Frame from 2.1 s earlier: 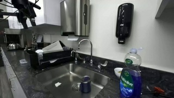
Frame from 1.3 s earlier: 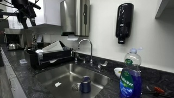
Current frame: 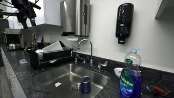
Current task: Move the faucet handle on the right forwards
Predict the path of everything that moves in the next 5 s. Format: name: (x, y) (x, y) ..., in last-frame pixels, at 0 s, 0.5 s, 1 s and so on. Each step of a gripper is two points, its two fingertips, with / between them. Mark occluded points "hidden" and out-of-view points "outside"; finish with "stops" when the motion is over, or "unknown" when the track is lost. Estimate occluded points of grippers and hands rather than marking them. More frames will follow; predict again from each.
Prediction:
black robot gripper: (26, 28)/(34, 26) (26, 28)/(34, 26) (26, 28)/(34, 26) (26, 28)/(34, 26) (26, 28)/(34, 26) (26, 28)/(34, 26) (26, 28)/(34, 26) (26, 28)/(34, 26) (26, 28)/(34, 26) (30, 28)/(38, 25) (38, 28)/(46, 26)

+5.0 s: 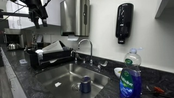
black robot gripper: (38, 28)/(46, 26) (47, 32)/(54, 31) (51, 33)/(57, 32) (45, 24)/(51, 22) (45, 23)/(51, 20) (45, 23)/(51, 20) (54, 24)/(60, 22) (66, 31)/(73, 30) (67, 35)/(75, 34) (69, 38)/(78, 37) (74, 42)/(86, 41)

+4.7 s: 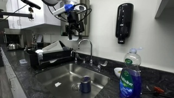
black robot gripper: (70, 39)/(80, 39) (76, 43)/(88, 42) (76, 43)/(88, 42) (80, 47)/(93, 46) (85, 50)/(98, 49) (87, 50)/(99, 49) (87, 50)/(100, 49) (89, 53)/(101, 51) (91, 57)/(103, 55) (93, 61)/(105, 59) (95, 61)/(106, 59)

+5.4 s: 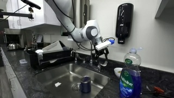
chrome faucet handle: (103, 64) (103, 64) (103, 64) (103, 64) (103, 64) (103, 64) (102, 65) (101, 65) (99, 65) stops
black robot gripper: (96, 62)/(107, 60) (98, 62)/(109, 60) (100, 64)/(110, 62) (99, 65)/(109, 63) (99, 65)/(108, 63) (99, 65)/(108, 63) (97, 65)/(106, 63) (94, 65)/(105, 64) (92, 65)/(103, 64) (92, 66)/(102, 64) (90, 66)/(100, 65)

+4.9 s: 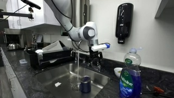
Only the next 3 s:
black robot gripper: (91, 66)/(101, 65) (90, 66)/(100, 65) (89, 66)/(98, 65) (88, 65)/(98, 64) (83, 57)/(95, 57) (78, 50)/(91, 50) (74, 44)/(89, 45)

